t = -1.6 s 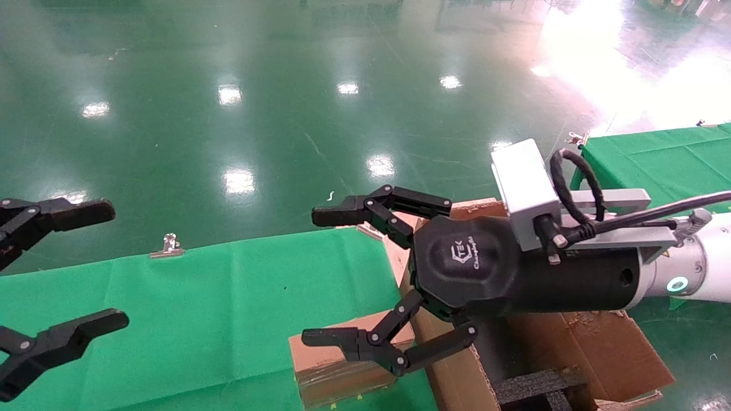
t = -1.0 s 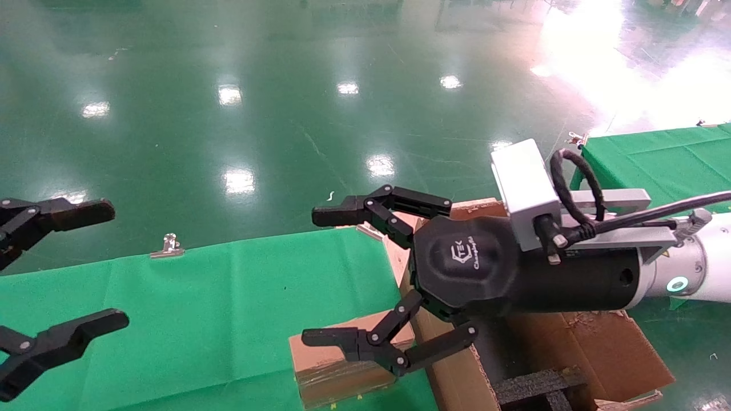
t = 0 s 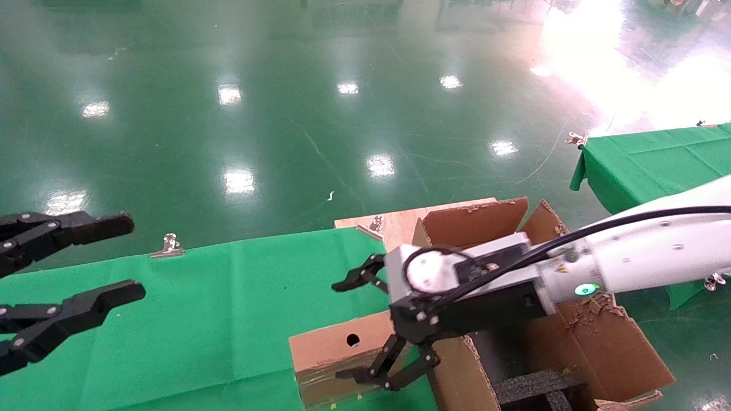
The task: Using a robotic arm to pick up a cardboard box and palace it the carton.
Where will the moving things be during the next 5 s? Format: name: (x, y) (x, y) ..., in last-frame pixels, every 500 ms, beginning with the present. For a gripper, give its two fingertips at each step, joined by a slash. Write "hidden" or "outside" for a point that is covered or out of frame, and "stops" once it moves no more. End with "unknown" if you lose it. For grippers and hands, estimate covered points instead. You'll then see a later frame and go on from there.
small cardboard box: (353, 358) (353, 358) (353, 358) (353, 358) (352, 355) (345, 330) (337, 251) (386, 202) (471, 190) (556, 219) (583, 225)
robot's left gripper: (37, 313)/(28, 242) (46, 288)/(42, 259) (47, 276)/(46, 269) (47, 282)/(44, 263) (41, 305)/(33, 246) (25, 330)/(15, 233) (18, 338)/(7, 230) stops
robot's right gripper: (343, 369)/(338, 300) (357, 366)/(345, 308) (370, 363)/(352, 310) (370, 362)/(353, 312) (365, 357)/(353, 320) (357, 335)/(351, 319) (354, 255)/(351, 242) (390, 206)/(387, 193) (486, 192)/(485, 180) (576, 219)/(577, 208) (597, 233)/(598, 223)

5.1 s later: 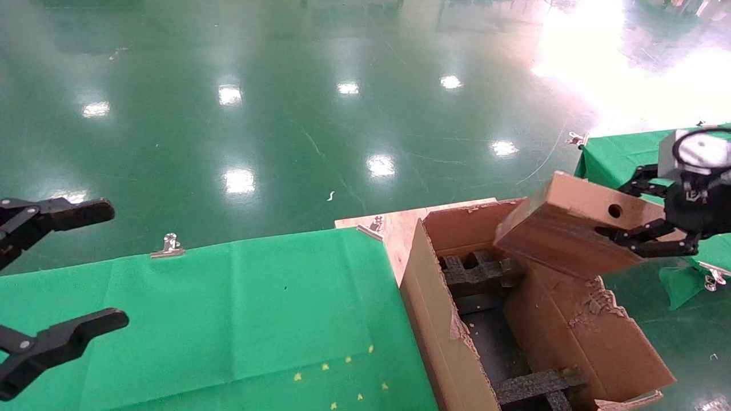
small cardboard box: (586, 225) (587, 242) (589, 259) (589, 278) (579, 290) (568, 299) (556, 306) (549, 312) (544, 319) stops
robot's right gripper: (595, 234)/(597, 225) (599, 240)/(605, 236) (601, 245)/(608, 242) (598, 266)/(605, 263) (585, 275)/(592, 272) (569, 287)/(576, 284) (556, 294)/(563, 292) (546, 304)/(552, 302) (539, 317)/(545, 315) (537, 320)/(543, 317) (533, 315)/(546, 310)

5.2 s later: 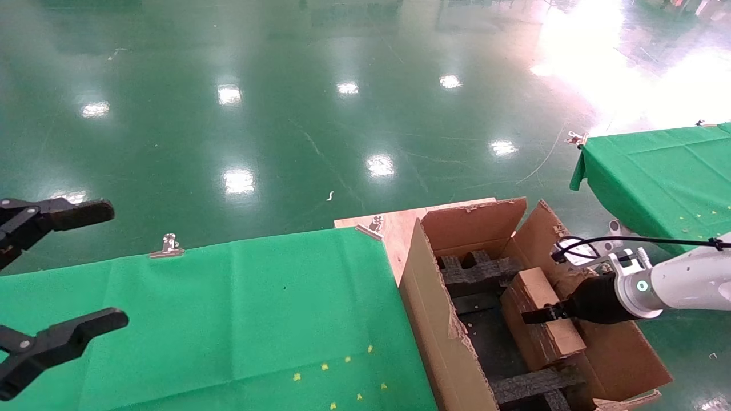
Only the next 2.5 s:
small cardboard box: (541, 320) (537, 324) (532, 328) stops
robot's right gripper: (532, 311)/(549, 305) (524, 274)/(552, 263) (477, 226)/(504, 208) (451, 225)/(476, 203) (407, 239)/(429, 209) (359, 259)/(376, 216)

